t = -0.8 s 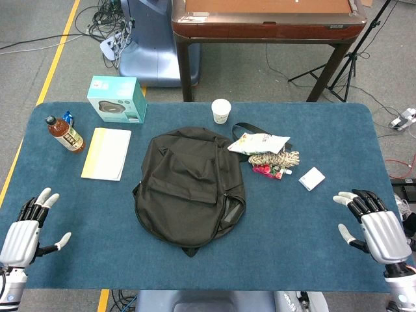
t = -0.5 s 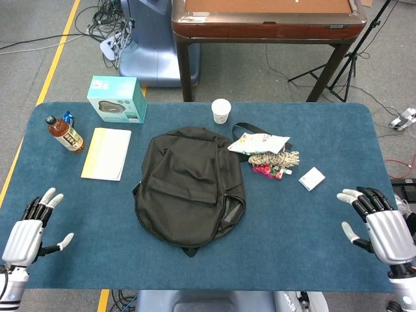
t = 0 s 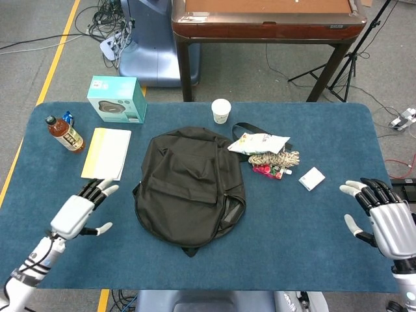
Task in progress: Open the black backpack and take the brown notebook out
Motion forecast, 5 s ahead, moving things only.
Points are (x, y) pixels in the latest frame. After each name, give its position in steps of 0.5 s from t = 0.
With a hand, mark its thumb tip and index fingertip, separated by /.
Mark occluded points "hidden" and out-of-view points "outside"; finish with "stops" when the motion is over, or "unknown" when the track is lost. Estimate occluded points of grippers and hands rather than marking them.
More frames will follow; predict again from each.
left robot hand: (112, 224)/(118, 187) (142, 221)/(161, 190) (152, 219)/(170, 192) (160, 216)/(171, 198) (167, 207)/(173, 193) (172, 190)/(174, 177) (175, 171)/(173, 159) (176, 164)/(174, 155) (175, 163)/(173, 154) (173, 163)/(170, 154) (171, 162)/(168, 153)
right robot hand: (346, 215)/(340, 187) (349, 218)/(344, 190) (352, 219)/(347, 191) (355, 220)/(351, 192) (356, 221)/(352, 193) (334, 226)/(325, 199) (292, 234)/(277, 211) (239, 241)/(220, 223) (217, 234)/(199, 213) (211, 232)/(193, 210) (209, 231)/(191, 209)

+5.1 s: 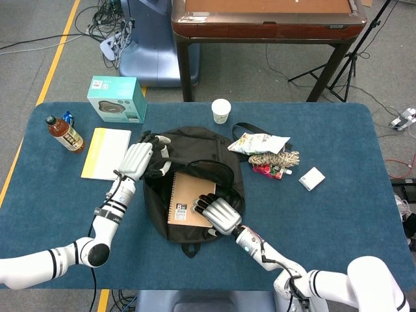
brown spiral notebook: (192, 199) (192, 197) (189, 190) (189, 187) (192, 187) (198, 192) (221, 205) (242, 213) (249, 214) (251, 200) (231, 195)
left robot hand: (170, 162)/(168, 153) (167, 160)/(164, 153) (165, 160)/(162, 151) (164, 158)/(162, 151) (162, 159)/(159, 152) (159, 164)/(160, 153) (157, 173)/(157, 145) (150, 186)/(150, 146) (129, 186)/(125, 146) (120, 187)/(115, 148) (113, 184)/(106, 145)
right robot hand: (209, 231)/(191, 209) (207, 228)/(193, 206) (203, 218)/(191, 203) (202, 210)/(195, 200) (203, 205)/(197, 197) (210, 202)/(204, 194) (235, 203)/(228, 196) (259, 202)/(251, 198) (264, 204)/(256, 199) (259, 183)/(253, 177) (251, 165)/(243, 141)

